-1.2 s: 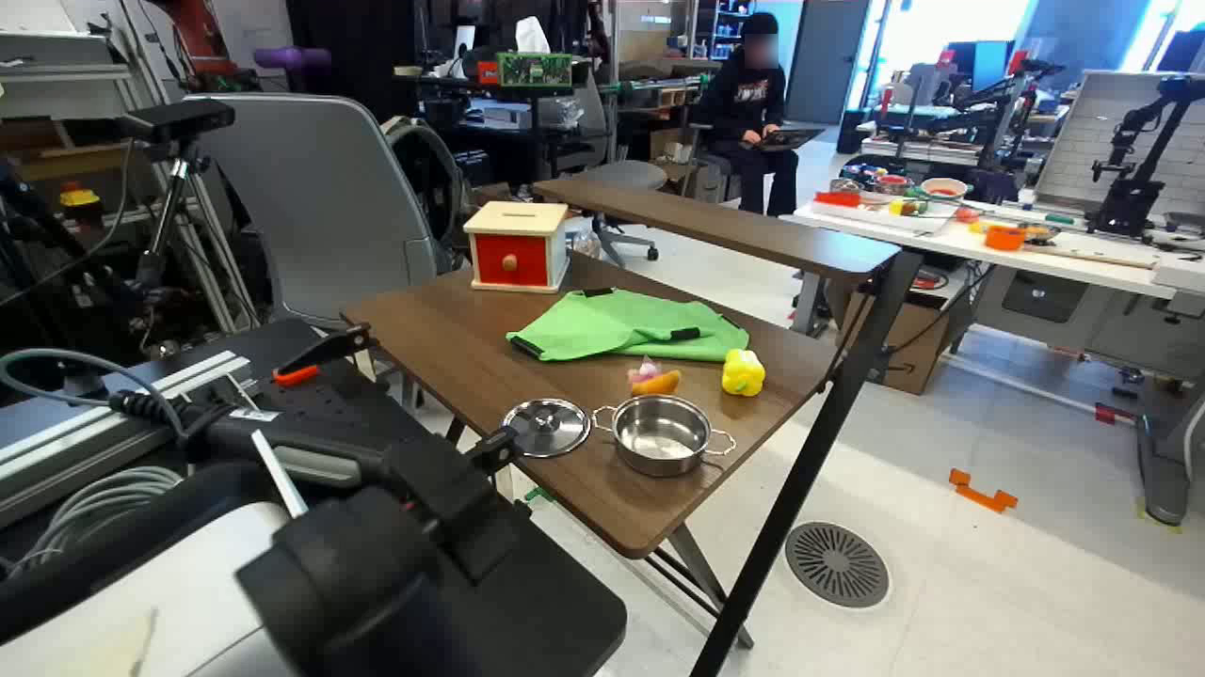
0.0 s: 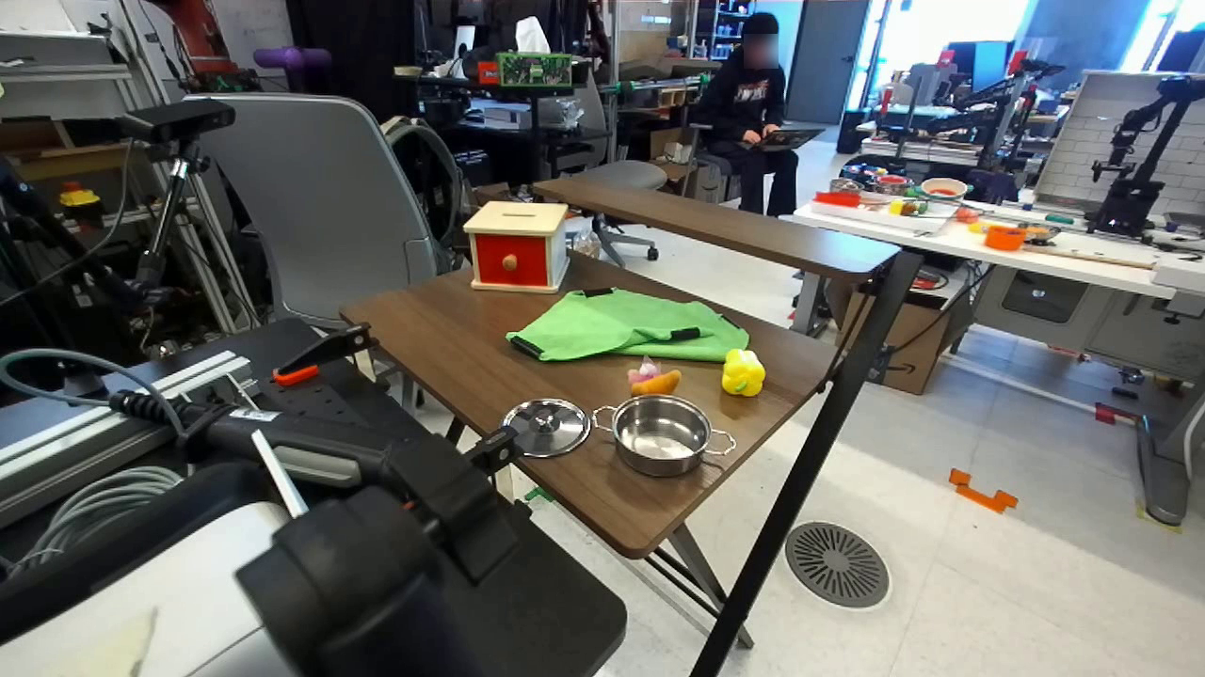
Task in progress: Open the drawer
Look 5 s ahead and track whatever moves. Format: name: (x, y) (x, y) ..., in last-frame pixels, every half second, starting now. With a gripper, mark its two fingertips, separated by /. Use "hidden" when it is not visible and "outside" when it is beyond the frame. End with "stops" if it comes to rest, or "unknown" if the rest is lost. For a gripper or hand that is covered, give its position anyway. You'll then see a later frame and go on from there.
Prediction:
gripper: outside outside (500, 144)/(429, 129) (508, 218)/(443, 209) (521, 245)/(461, 243) (532, 251)/(478, 249) (530, 263)/(477, 260) (533, 272)/(481, 269) (530, 279)/(502, 277) (531, 278)/(509, 277) (552, 275)/(504, 275)

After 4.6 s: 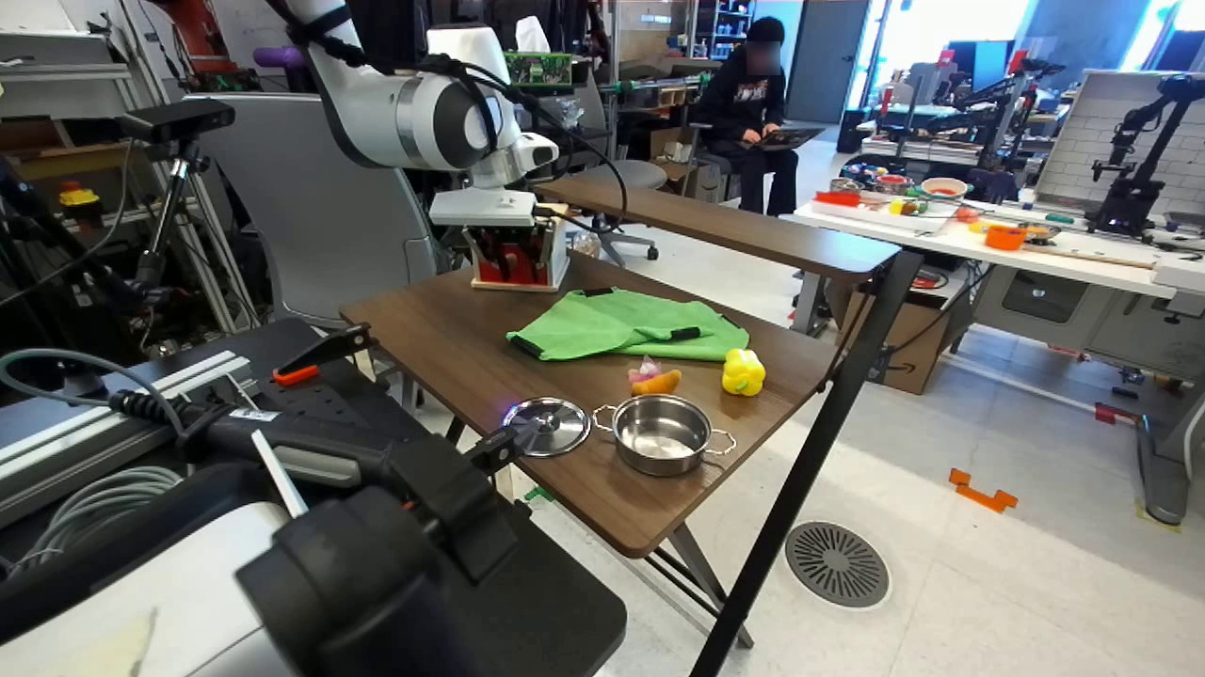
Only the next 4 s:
gripper: (536, 278)/(510, 277) (550, 273)/(500, 273) (537, 270)/(502, 270) (521, 274)/(508, 274) (520, 275)/(507, 275) (516, 282)/(503, 281) (511, 289)/(497, 288) (515, 290)/(491, 289) (529, 289)/(476, 286)

